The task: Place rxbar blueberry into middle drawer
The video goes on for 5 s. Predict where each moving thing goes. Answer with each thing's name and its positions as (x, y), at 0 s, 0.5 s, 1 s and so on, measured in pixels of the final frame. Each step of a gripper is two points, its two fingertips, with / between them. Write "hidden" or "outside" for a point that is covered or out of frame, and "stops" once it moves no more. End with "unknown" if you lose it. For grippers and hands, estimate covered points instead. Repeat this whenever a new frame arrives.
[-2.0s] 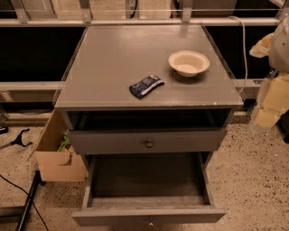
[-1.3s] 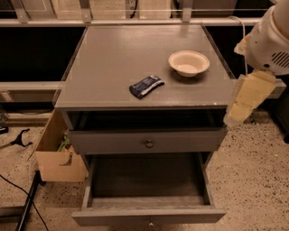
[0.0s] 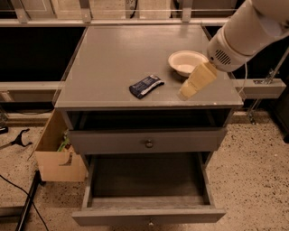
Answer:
robot gripper with tan fingers: (181, 98)/(199, 50) (178, 99)/(197, 54) (173, 99)/(192, 55) (162, 100)/(180, 59) (150, 99)/(168, 60) (142, 98)/(170, 62) (135, 98)/(163, 65) (131, 99)/(157, 67) (131, 103)/(154, 71) stops

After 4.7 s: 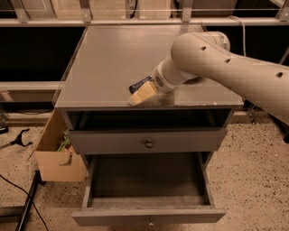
dark blue rxbar blueberry bar: (146, 87) (146, 87) (146, 87) (146, 87) (146, 86) (144, 85) (143, 83) (141, 83) (141, 83) (144, 86) (154, 89)
robot gripper with tan fingers: (131, 104)/(154, 72) (130, 103)/(154, 73) (131, 101)/(153, 74) (131, 99)/(152, 76) (133, 96)/(149, 77) (135, 93)/(145, 79) (137, 89)/(142, 81) (135, 89)/(140, 81) (135, 88)/(140, 80) (147, 83)/(149, 78) (158, 83)/(161, 78)

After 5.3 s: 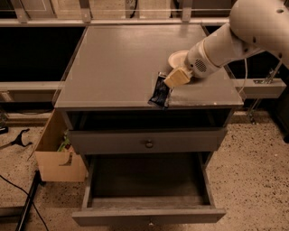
dark blue rxbar blueberry bar: (161, 91) (164, 89) (167, 88) (169, 90) (169, 91) (174, 102) (181, 113) (180, 126) (177, 138) (172, 150) (170, 156)
robot gripper with tan fingers: (166, 84)/(168, 79) (169, 82)/(171, 78) (172, 81)/(173, 76) (174, 82)/(175, 78) (175, 83)/(175, 78) (178, 94)/(178, 90) (185, 106)/(186, 102) (185, 120)/(185, 115) (181, 132)/(182, 128) (175, 145)/(176, 140) (173, 152)/(174, 147)

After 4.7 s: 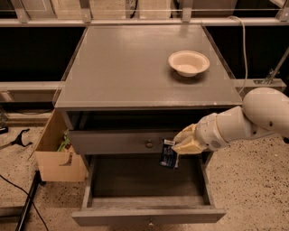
dark blue rxbar blueberry bar: (170, 154) (169, 158) (169, 161) (168, 165) (167, 170) (165, 176) (163, 180) (162, 181) (161, 183) (160, 184) (160, 185)
robot gripper with tan fingers: (173, 149)/(174, 144) (173, 153)/(174, 149) (172, 157)/(173, 153) (171, 161)/(172, 157) (169, 167)/(170, 163) (167, 173)/(168, 169) (165, 177)/(167, 173) (165, 178)/(166, 174) (164, 180)/(165, 176) stops

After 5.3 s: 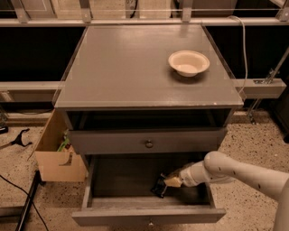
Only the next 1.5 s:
robot gripper with tan fingers: (165, 182)/(166, 178) (165, 182)/(166, 178) (163, 185)/(169, 176) (162, 188)/(171, 173)

